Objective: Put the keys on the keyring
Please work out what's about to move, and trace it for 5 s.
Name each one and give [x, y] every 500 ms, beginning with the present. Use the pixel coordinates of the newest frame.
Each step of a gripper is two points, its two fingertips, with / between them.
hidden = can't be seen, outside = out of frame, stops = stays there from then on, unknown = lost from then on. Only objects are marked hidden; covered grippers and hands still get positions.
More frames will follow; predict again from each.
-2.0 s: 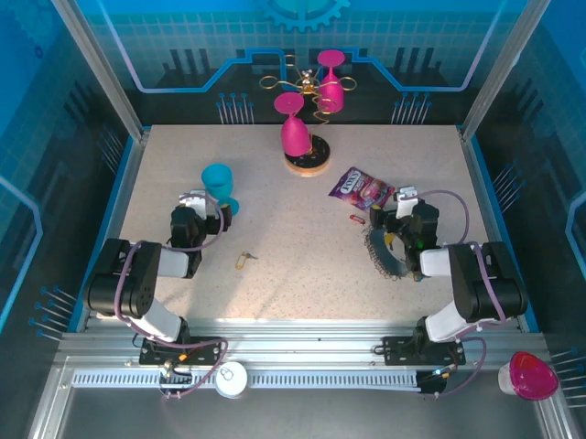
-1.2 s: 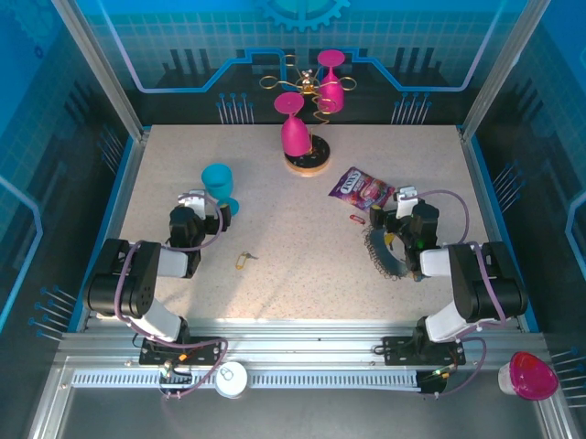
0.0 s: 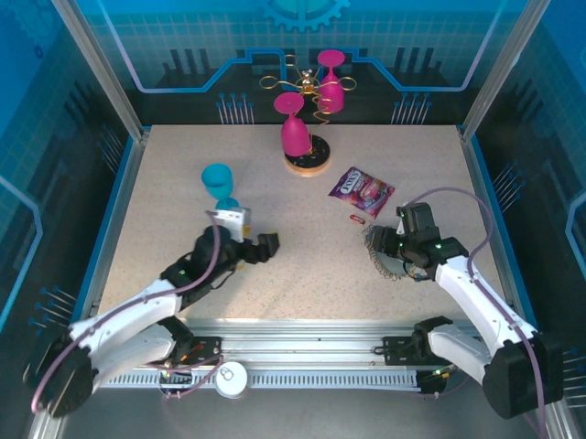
large metal keyring with tagged keys: [392, 252] [392, 252] [392, 253] [389, 253] [377, 254] [364, 254] [354, 254] stops
robot's left gripper: [249, 228]/[275, 233] [284, 231]/[311, 238] [284, 235]/[311, 240] [282, 237]/[309, 242] [280, 239]/[307, 242] [280, 239]/[307, 242] [282, 245]/[302, 248] [314, 235]/[326, 237] [316, 241]/[326, 243] [321, 242]/[328, 243] [323, 242]/[329, 243]
robot's right gripper: [378, 240]/[392, 243] [373, 244]/[382, 246] [366, 246]/[370, 247] [354, 244]/[362, 245] [370, 245]/[376, 246] [349, 249]/[350, 250] [341, 240]/[349, 243] [362, 239]/[370, 241] [360, 242]/[368, 244] stops

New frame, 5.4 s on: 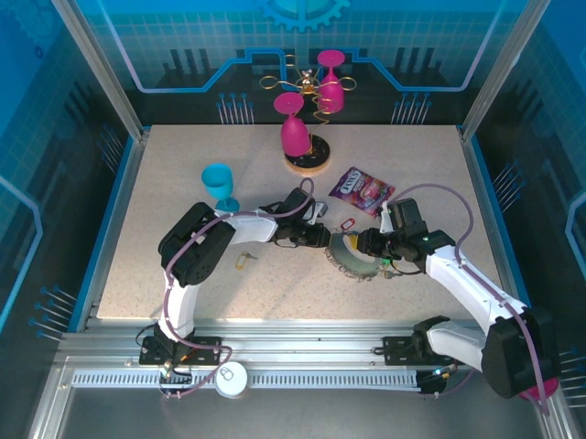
large metal keyring with tagged keys: [354, 254] [357, 255] [351, 246] [327, 237] [320, 239] [317, 246] [316, 247] [315, 249] [312, 249] [309, 256] [309, 263]
robot's left gripper: [324, 242]/[329, 243] [329, 246]/[330, 246] [338, 231]/[338, 231] [328, 221]/[328, 221] [322, 219]/[322, 219] [320, 230]/[320, 231] [321, 229]/[321, 229] [320, 232]/[320, 232] [320, 232]/[320, 233] [318, 240]/[318, 240] [316, 245]/[316, 247]
robot's right gripper: [359, 243]/[367, 245] [360, 243]/[367, 245] [364, 236]/[372, 236] [361, 212]/[371, 207] [336, 225]/[342, 214] [326, 238]/[329, 230] [322, 239]/[325, 232] [322, 237]/[324, 230] [321, 236]/[322, 231] [320, 243]/[320, 242] [319, 249]/[319, 248]

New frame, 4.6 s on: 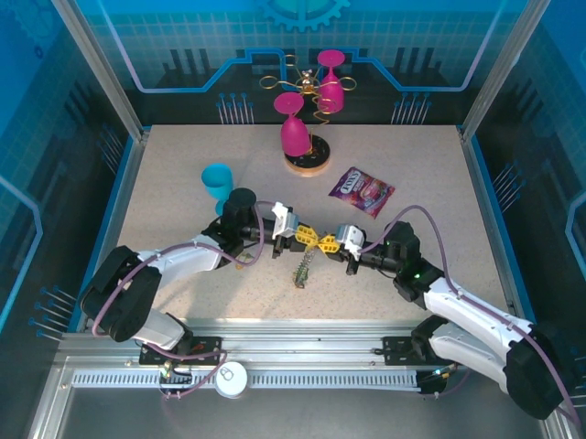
robot's left gripper: [319, 241]/[318, 242] [315, 247]/[315, 250] [312, 252]/[312, 253] [312, 251]/[312, 252] [313, 250]/[313, 251] [311, 248]/[311, 253] [307, 249]/[307, 253] stops
robot's right gripper: [320, 244]/[320, 243] [318, 251]/[318, 251] [317, 254]/[317, 253] [316, 253]/[317, 247] [314, 252]/[316, 246] [314, 249]/[314, 248] [311, 250]/[311, 249] [308, 249]/[308, 249] [315, 252]/[316, 246] [310, 252]/[311, 246] [309, 250]/[309, 249]

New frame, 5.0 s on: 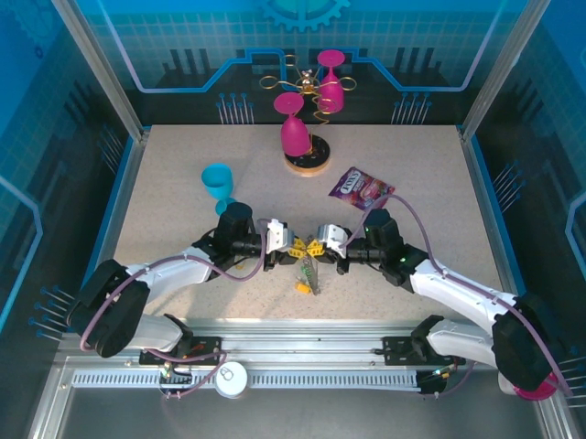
large metal keyring with tagged keys: [309, 265] [305, 265] [307, 268] [307, 266] [308, 267] [308, 266] [303, 255] [291, 225] [286, 214] stops
robot's left gripper: [307, 250]/[307, 254] [305, 251]/[305, 255] [304, 254]/[304, 254] [306, 251]/[306, 252] [306, 251]/[306, 252] [305, 253]/[305, 253] [299, 244]/[299, 245] [288, 212]/[288, 212] [275, 199]/[276, 199] stops
robot's right gripper: [309, 250]/[309, 249] [307, 250]/[307, 250] [306, 252]/[306, 251] [311, 255]/[312, 248] [308, 251]/[308, 247] [308, 251]/[308, 251] [314, 241]/[322, 222] [297, 271]/[302, 258] [255, 286]/[262, 271] [243, 258]/[254, 244] [239, 257]/[248, 246]

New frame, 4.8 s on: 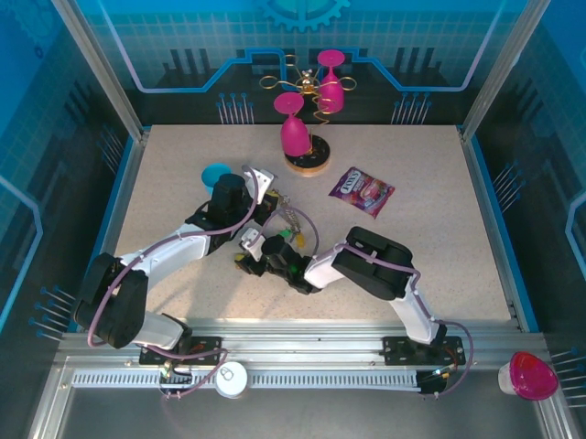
large metal keyring with tagged keys: [287, 213] [287, 213] [287, 214] [290, 219] [293, 224] [295, 227] [296, 228] [296, 228] [296, 228] [298, 232] [307, 260]
key with yellow tag: [244, 260] [245, 264] [275, 286] [296, 288] [317, 291] [328, 293] [328, 293] [328, 293] [329, 291] [327, 278] [324, 268]
robot's left gripper: [276, 196]/[277, 196] [277, 196]/[277, 197] [278, 198]/[278, 198] [279, 202]/[279, 202] [288, 212]/[288, 212] [289, 213]/[289, 213] [290, 214]/[290, 214] [290, 214]/[290, 214] [290, 214]/[290, 214] [291, 217]/[291, 217] [306, 251]/[306, 252]
robot's right gripper: [239, 255]/[249, 242] [242, 258]/[244, 256] [274, 278]/[274, 278] [311, 286]/[311, 286] [330, 286]/[340, 281] [336, 292]/[347, 287] [333, 290]/[340, 287] [333, 289]/[337, 287] [335, 289]/[336, 288] [330, 274]/[331, 274] [330, 264]/[330, 263]

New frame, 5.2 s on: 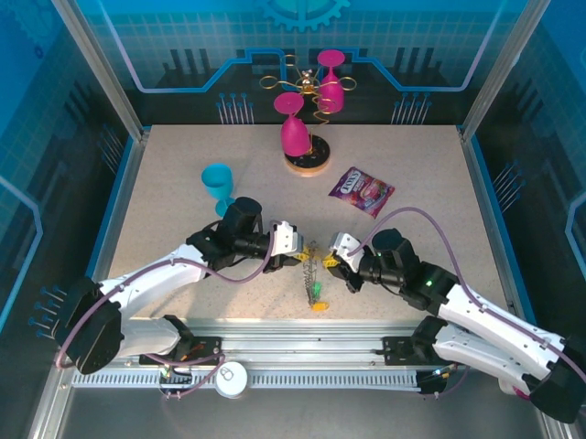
key with yellow tag: [323, 265] [318, 262] [316, 260] [316, 257] [315, 253] [314, 252] [319, 255] [320, 259] [319, 263] [317, 264] [314, 262]
robot's right gripper: [326, 262]/[326, 261] [318, 259]/[318, 258] [316, 254]/[316, 254] [317, 249]/[318, 248] [317, 247]/[318, 246] [317, 249]/[321, 245] [330, 244]/[337, 234] [319, 255]/[322, 245] [316, 258]/[317, 251] [313, 258]/[313, 257] [313, 258]/[313, 257]

